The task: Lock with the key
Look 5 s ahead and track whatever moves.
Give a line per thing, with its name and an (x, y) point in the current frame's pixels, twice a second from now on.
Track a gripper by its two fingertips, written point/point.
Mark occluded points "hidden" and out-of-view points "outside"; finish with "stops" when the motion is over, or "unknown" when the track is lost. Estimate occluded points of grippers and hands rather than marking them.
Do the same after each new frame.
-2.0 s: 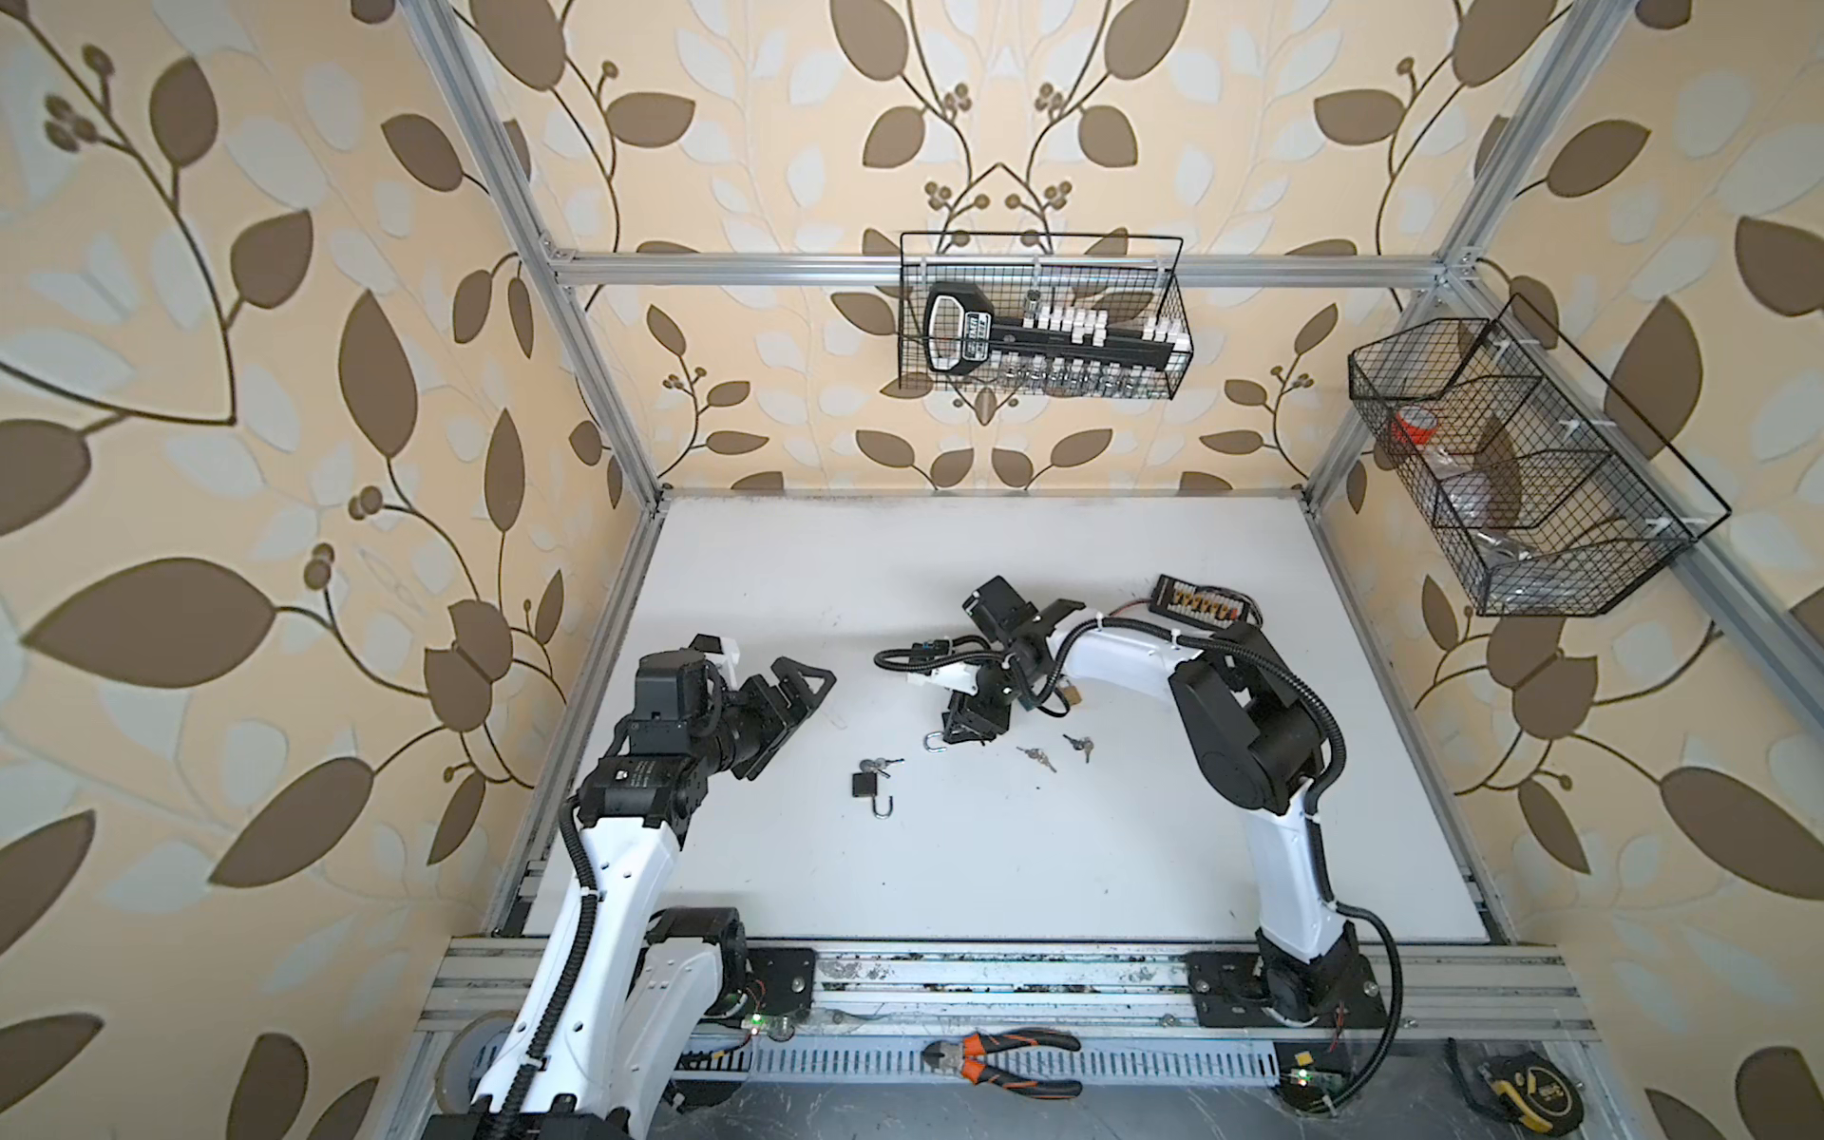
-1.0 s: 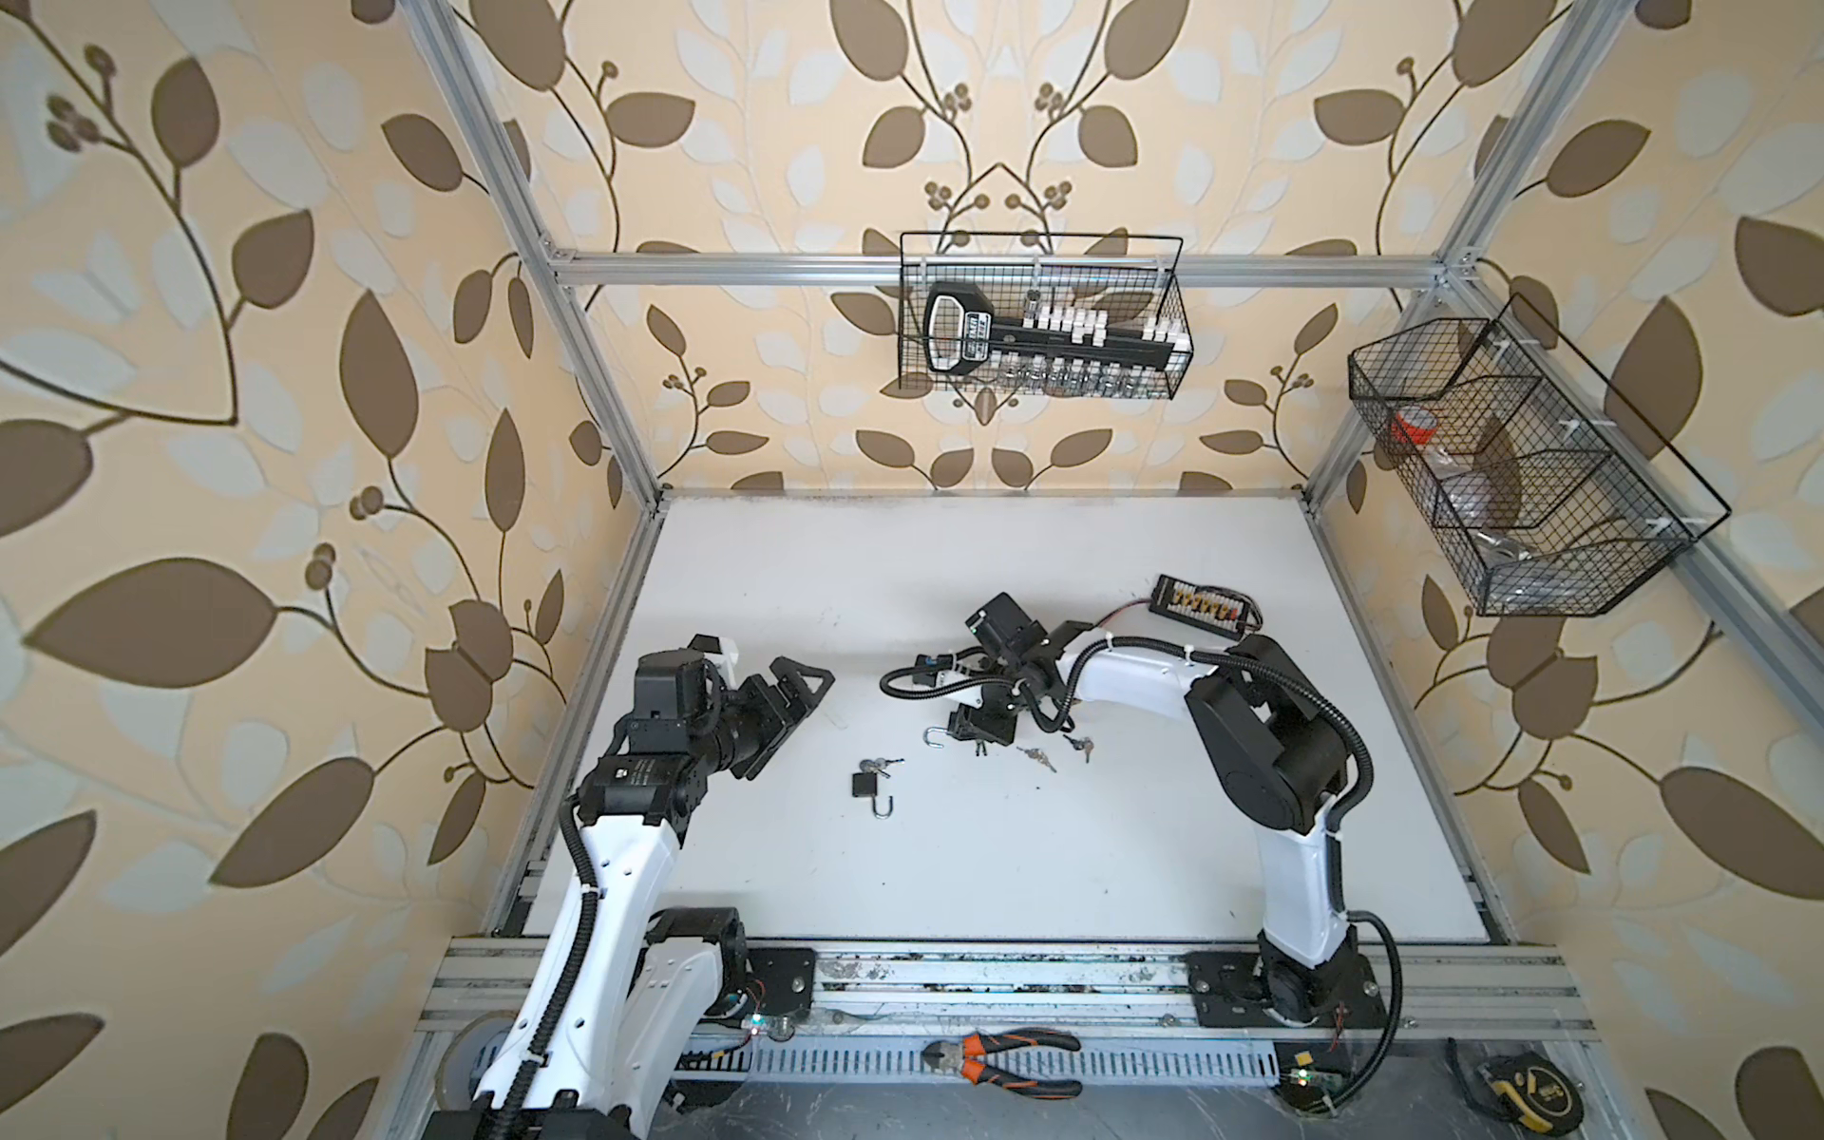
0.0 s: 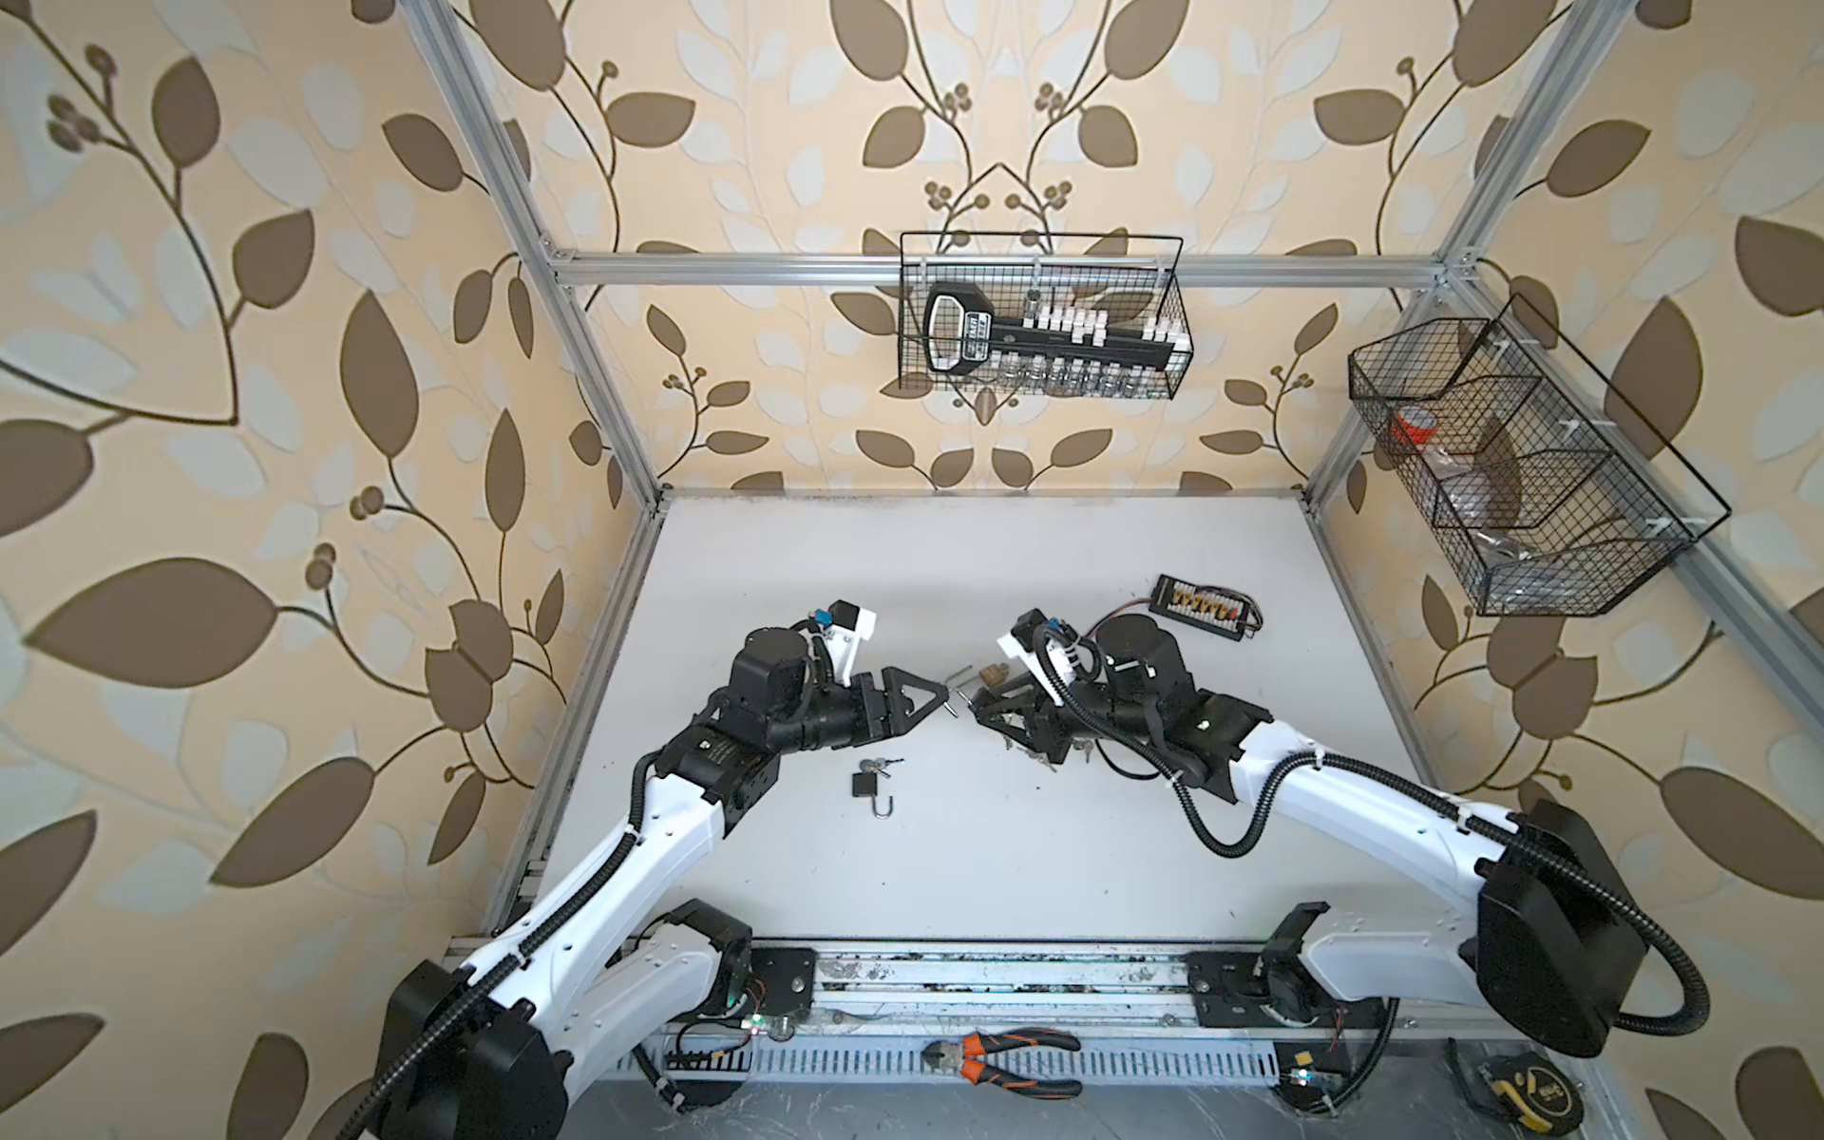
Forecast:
black padlock: (980, 707) (980, 707) (980, 702) (971, 678) (977, 666) (977, 665) (981, 668) (990, 669) stops
bunch of silver keys: (1012, 738) (1012, 738) (1011, 731) (993, 701) (986, 701) (994, 703) (1010, 709) stops
robot's left gripper: (912, 702)/(944, 691) (947, 693)/(961, 690) (956, 681)/(959, 681) (949, 651)/(951, 650) (953, 641)/(955, 640) (954, 639)/(956, 638) (955, 628)/(957, 628) (971, 634)/(972, 636) (981, 641)/(982, 644) (989, 648)/(990, 651) (995, 647)/(996, 650)
robot's right gripper: (979, 715)/(988, 699) (977, 716)/(986, 701) (982, 718)/(997, 689) (999, 712)/(1027, 645) (969, 680)/(988, 647) (968, 671)/(977, 654) (969, 668)/(971, 662) (984, 685)/(981, 679) stops

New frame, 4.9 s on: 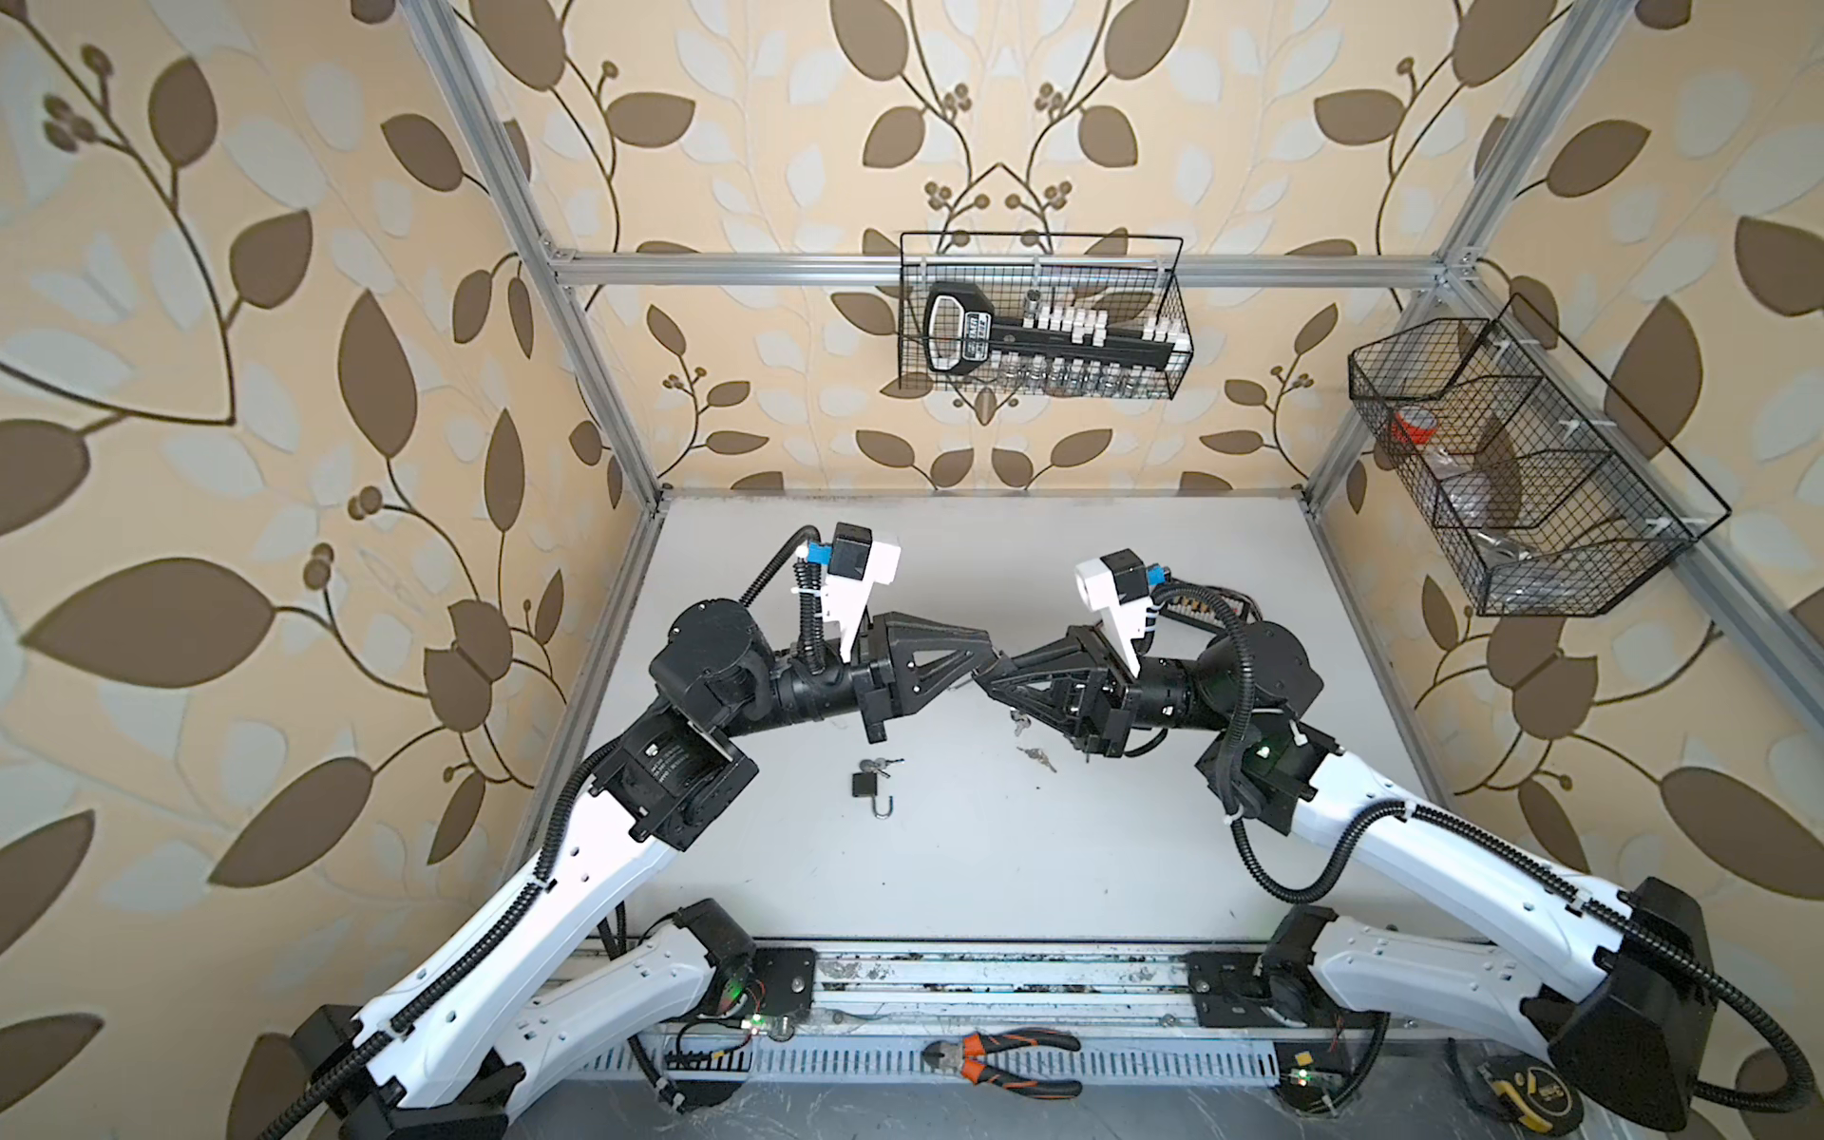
black padlock: (998, 670) (1003, 658) (1020, 650) (1027, 683) (1013, 681) (984, 653) (975, 647) (972, 641) (949, 638) (897, 664) (859, 684)
bunch of silver keys: (1020, 718) (1026, 707) (1043, 695) (1053, 731) (1032, 720) (1005, 688) (998, 678) (995, 675) (1000, 712) (986, 738) (975, 758)
robot's left gripper: (995, 648)/(996, 651) (1008, 640)/(1009, 643) (1027, 630)/(1029, 634) (1018, 664)/(1019, 668) (1006, 658)/(1008, 661) (973, 626)/(975, 628) (968, 623)/(971, 624) (964, 619)/(968, 620) (940, 615)/(944, 616) (860, 648)/(864, 647) (845, 666)/(849, 665)
robot's right gripper: (989, 684)/(987, 678) (997, 671)/(994, 665) (1015, 658)/(1011, 651) (1025, 704)/(1022, 697) (1037, 725)/(1023, 676) (1007, 693)/(1028, 643) (980, 679)/(999, 652) (988, 671)/(989, 669) (997, 705)/(999, 703) (993, 745)/(995, 743) (970, 750)/(972, 749)

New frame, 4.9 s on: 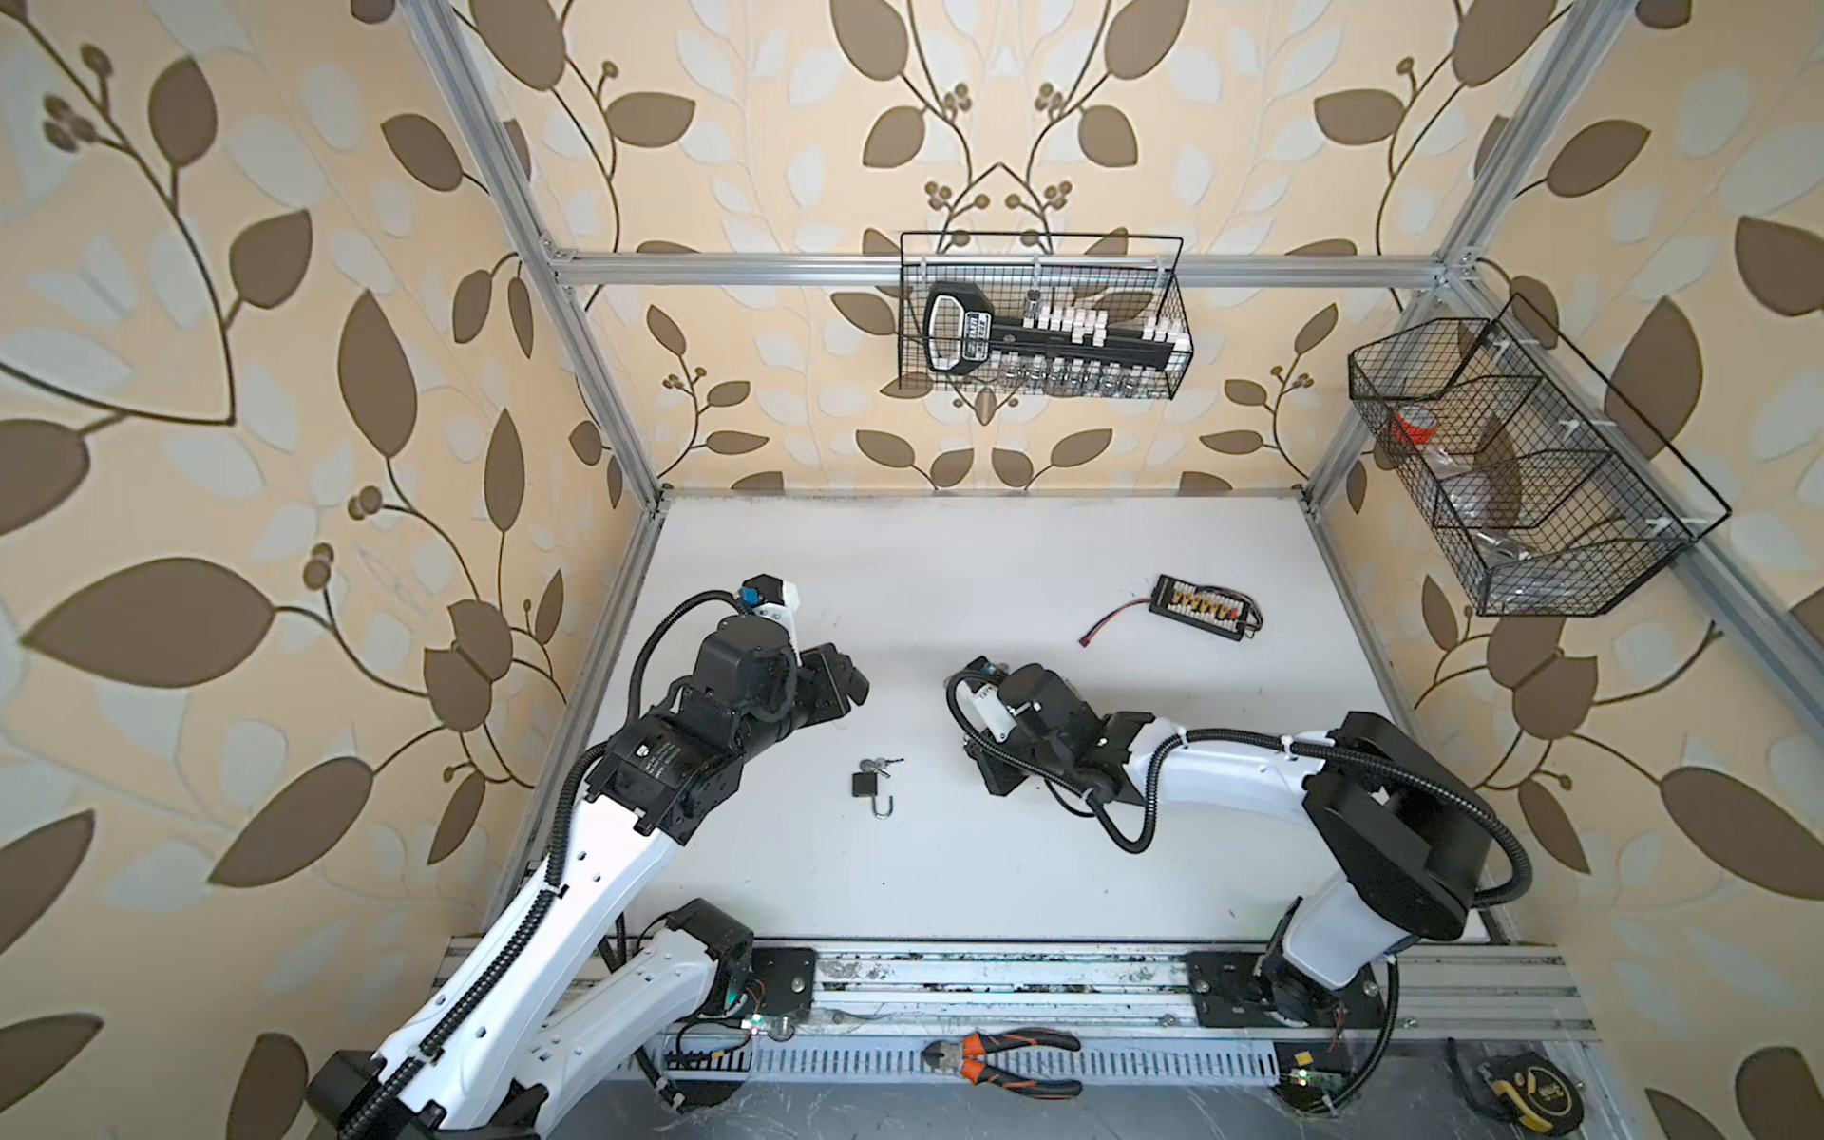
black padlock: (855, 684) (876, 686) (898, 688) (927, 693) (979, 704) (985, 704) (994, 718) (1004, 735) (991, 731) (985, 713) (980, 695)
robot's left gripper: (845, 664)/(849, 663) (853, 674)/(856, 673) (859, 675)/(863, 674) (926, 668)/(929, 667) (974, 681)/(977, 681) (979, 680)/(982, 680) (977, 680)/(987, 680) (886, 678)/(952, 666) (818, 694)/(879, 666) (800, 712)/(855, 677) (803, 714)/(857, 679)
robot's right gripper: (971, 749)/(972, 748) (974, 759)/(979, 756) (972, 761)/(1001, 738) (983, 739)/(1018, 685) (971, 738)/(1005, 689) (969, 721)/(990, 689) (973, 715)/(987, 695) (997, 741)/(1012, 725) (985, 736)/(1000, 724) (983, 721)/(998, 709) (983, 704)/(998, 693)

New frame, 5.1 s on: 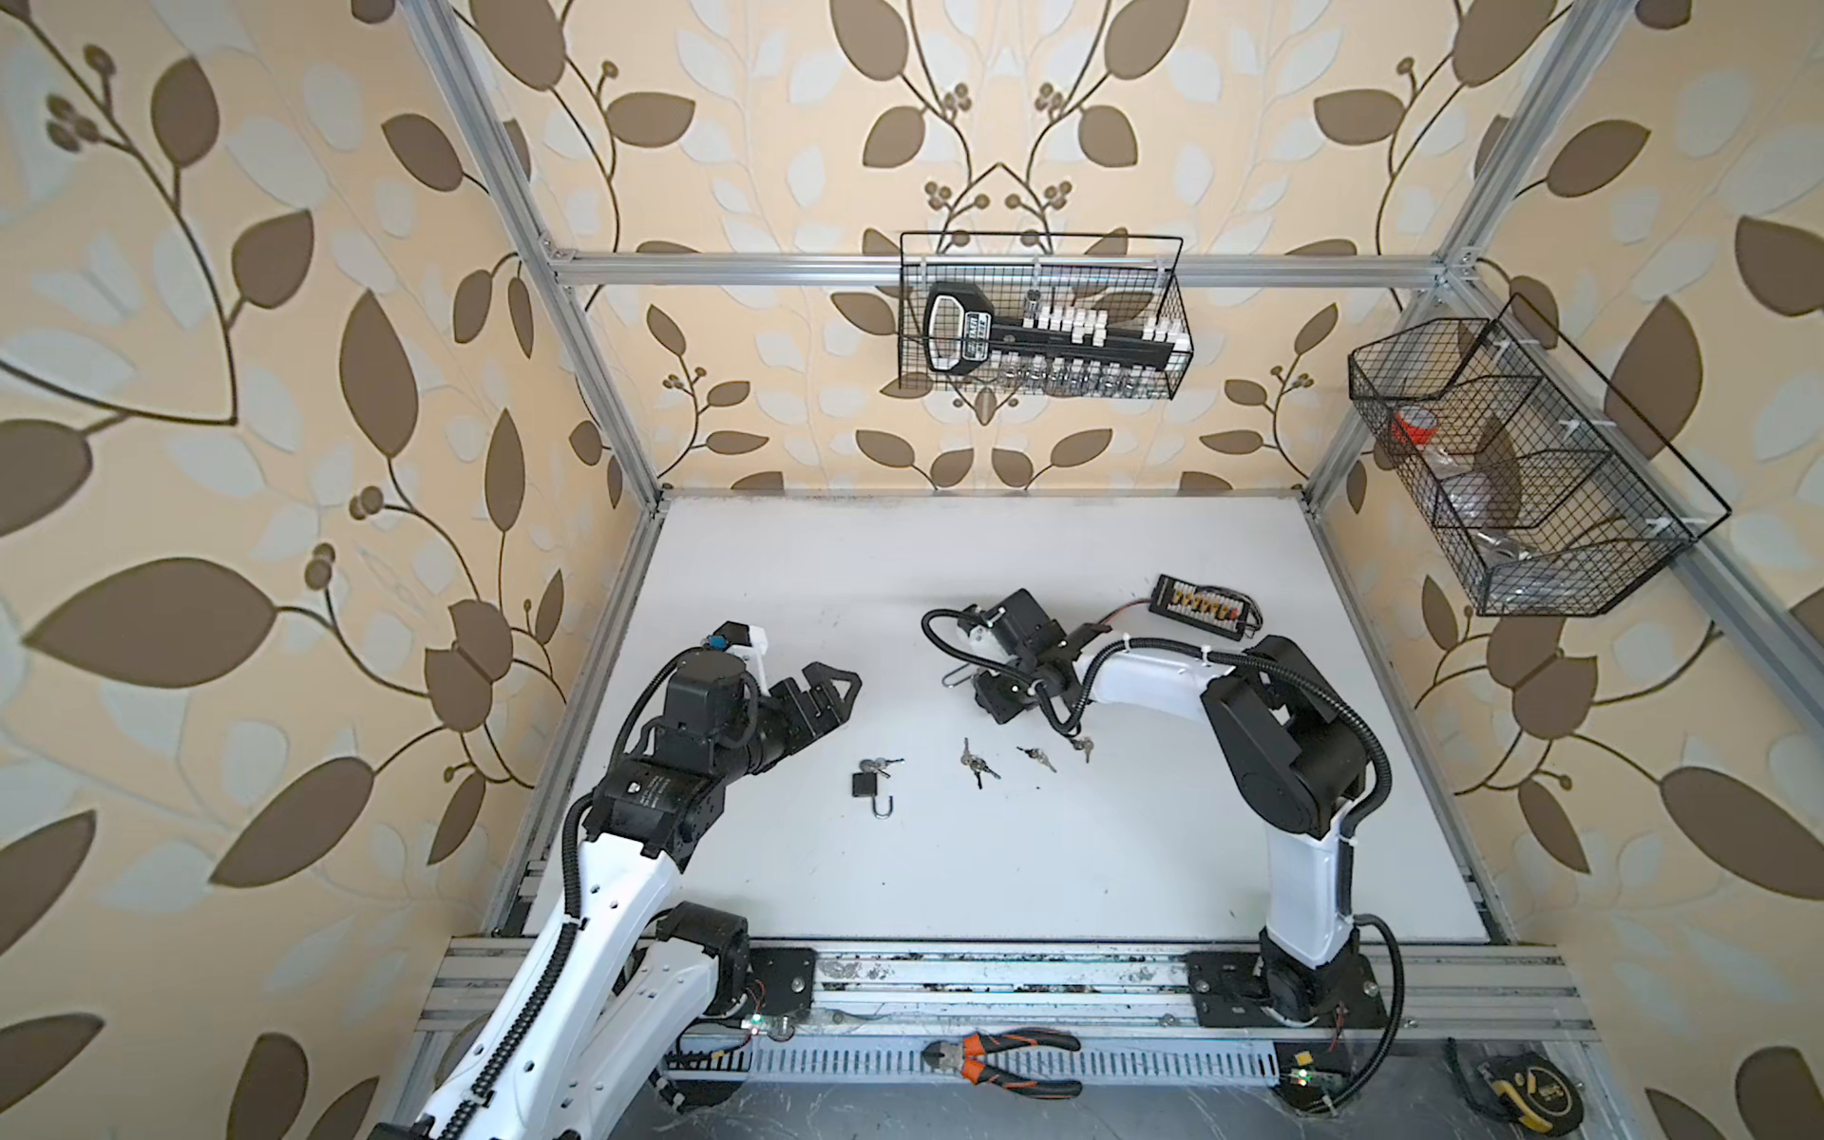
black padlock: (869, 789) (869, 789) (869, 789) (869, 789) (869, 789) (869, 789) (869, 789) (869, 789) (869, 789) (869, 789) (898, 764)
long-shackle brass padlock: (977, 675) (952, 641) stops
robot's left gripper: (804, 715)/(857, 680) (806, 720)/(858, 686) (801, 735)/(859, 701) (788, 747)/(851, 713) (751, 741)/(805, 694) (731, 742)/(776, 688) (733, 745)/(777, 690) (728, 733)/(772, 678) (729, 735)/(774, 681) (732, 734)/(775, 680) (773, 701)/(805, 658)
robot's right gripper: (981, 699)/(996, 688) (957, 670)/(971, 659) (976, 699)/(990, 688) (960, 695)/(998, 665) (892, 770)/(932, 728) (890, 791)/(921, 748) (896, 788)/(927, 745) (857, 787)/(890, 739) (855, 781)/(875, 749) (858, 777)/(869, 758) (901, 764)/(913, 747)

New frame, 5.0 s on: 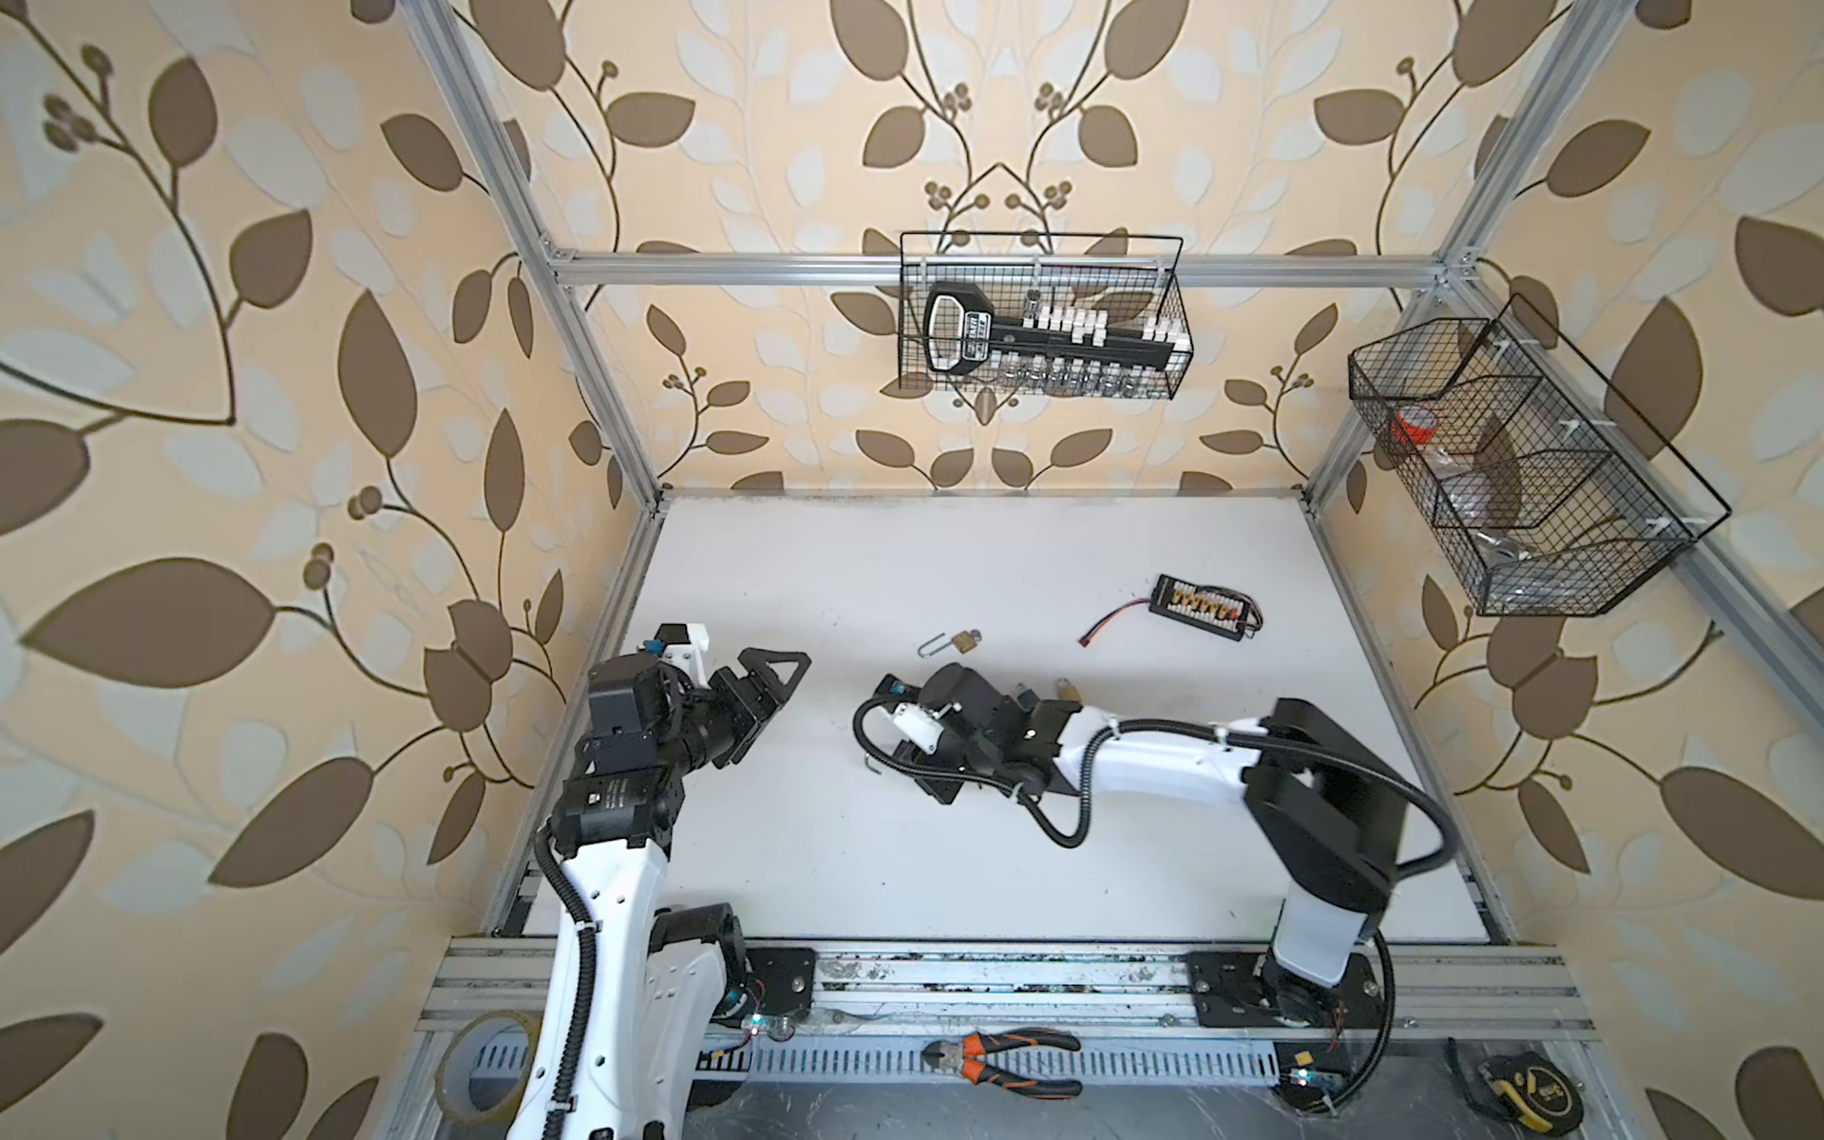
black padlock: (898, 764) (949, 707) (970, 698) (966, 703) (966, 701) (966, 701) (964, 699) (955, 688) (959, 681) stops
robot's left gripper: (773, 701)/(805, 658) (895, 681)/(924, 670) (939, 677)/(960, 675) (946, 676)/(957, 675) (945, 674)/(952, 673) (946, 675)/(950, 674) (947, 673)/(949, 673) (943, 650)/(945, 650) (946, 644)/(948, 644) (948, 644)/(950, 644) (949, 617)/(951, 618)
robot's right gripper: (901, 764)/(913, 746) (954, 715)/(969, 697) (968, 707)/(980, 689) (965, 716)/(977, 697) (966, 712)/(979, 695) (968, 711)/(980, 693) (968, 713)/(988, 687) (998, 710)/(1037, 646) (965, 711)/(985, 665) (960, 694)/(965, 681) (965, 672)/(965, 665)

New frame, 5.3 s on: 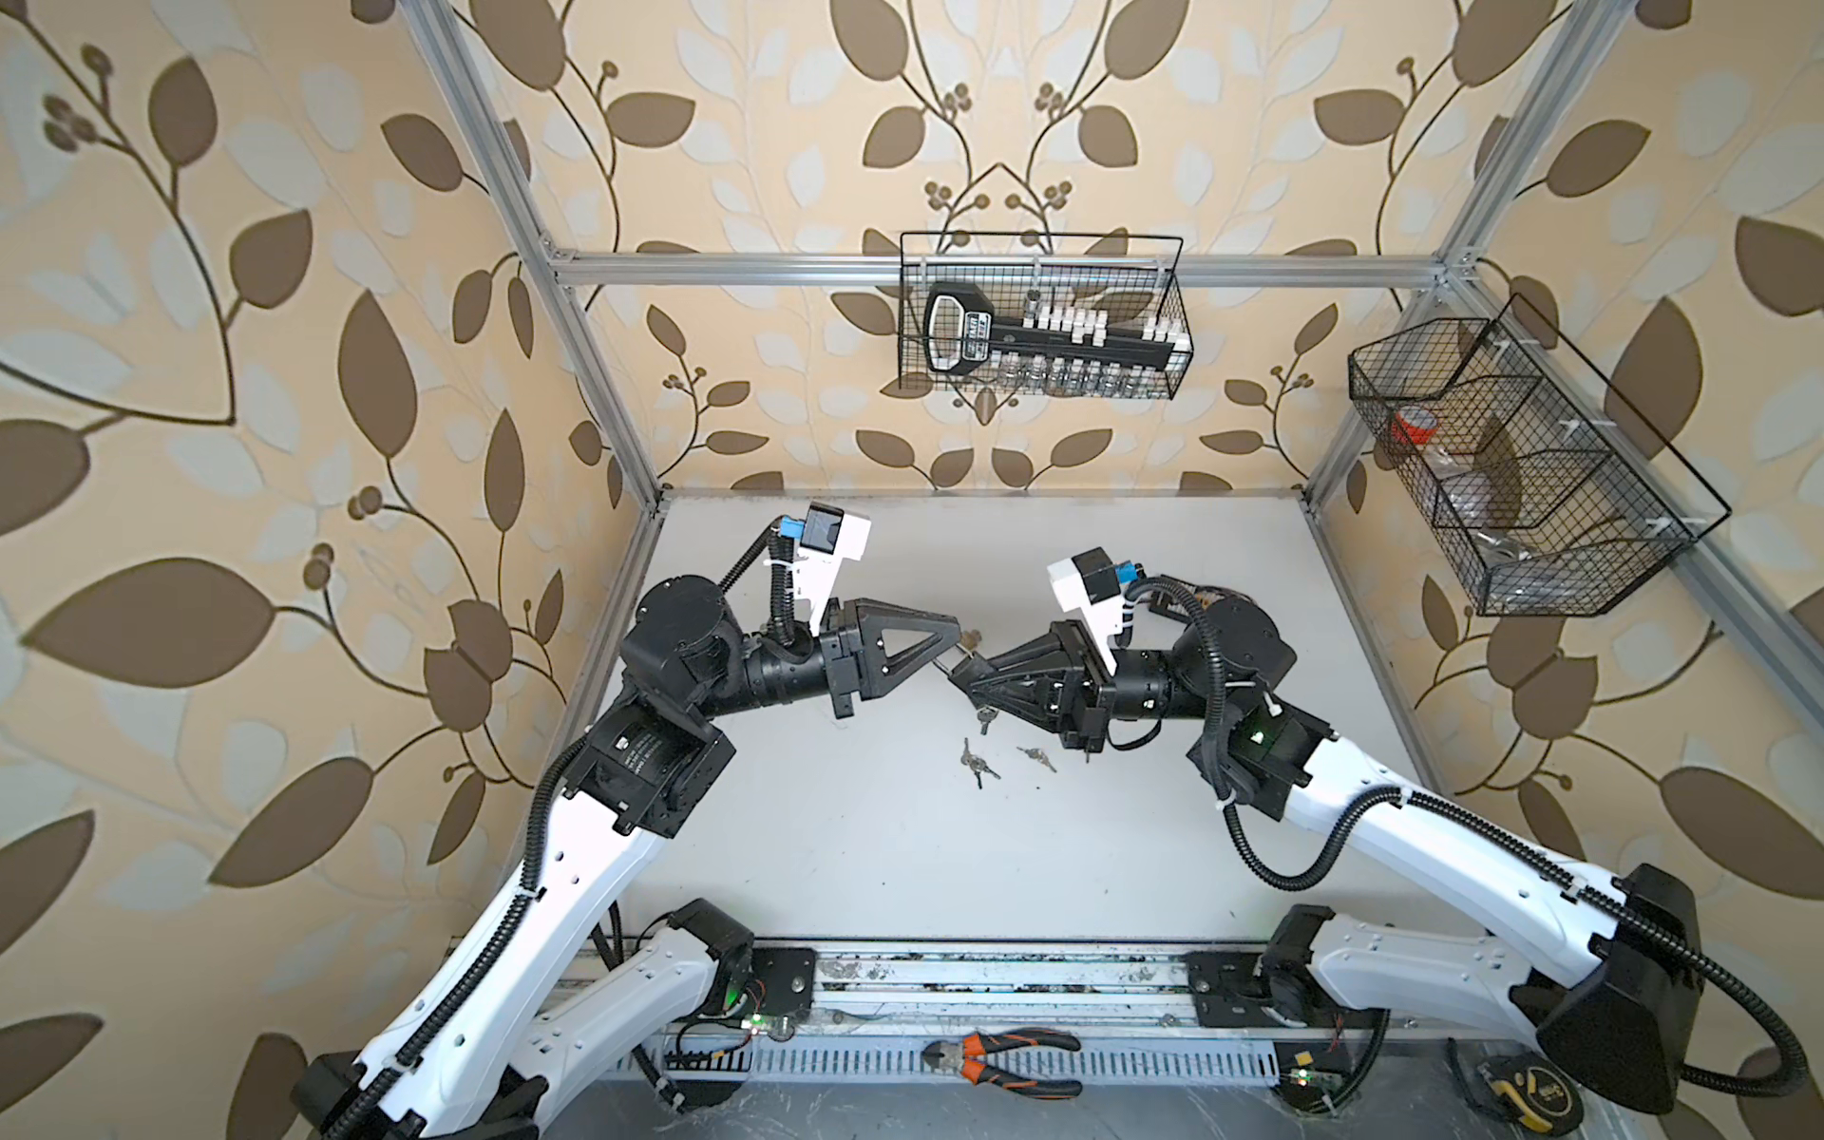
black padlock: (966, 670) (966, 668) (966, 667) (978, 655) (989, 650) (1015, 663) (1019, 667) (1018, 667) (996, 651) (972, 644) (948, 637)
bunch of silver keys: (986, 715) (986, 714) (986, 713) (1004, 703) (1018, 699) (1041, 710) (1044, 714) (1041, 715) (1018, 683) (995, 677) (971, 671)
robot's left gripper: (953, 625)/(954, 627) (953, 630)/(954, 632) (966, 636)/(967, 639) (985, 631)/(987, 634) (993, 622)/(995, 625) (1005, 612)/(1016, 631) (1000, 617)/(1017, 643) (1011, 638)/(1013, 641) (986, 624)/(988, 626) (944, 618)/(947, 619) (937, 615)/(941, 616)
robot's right gripper: (971, 685)/(969, 679) (967, 688)/(965, 682) (966, 686)/(964, 680) (978, 672)/(976, 667) (992, 662)/(990, 656) (1021, 682)/(1019, 675) (1025, 682)/(1022, 674) (1019, 681)/(1017, 674) (1034, 682)/(1049, 620) (963, 693)/(994, 643) (949, 666)/(966, 646)

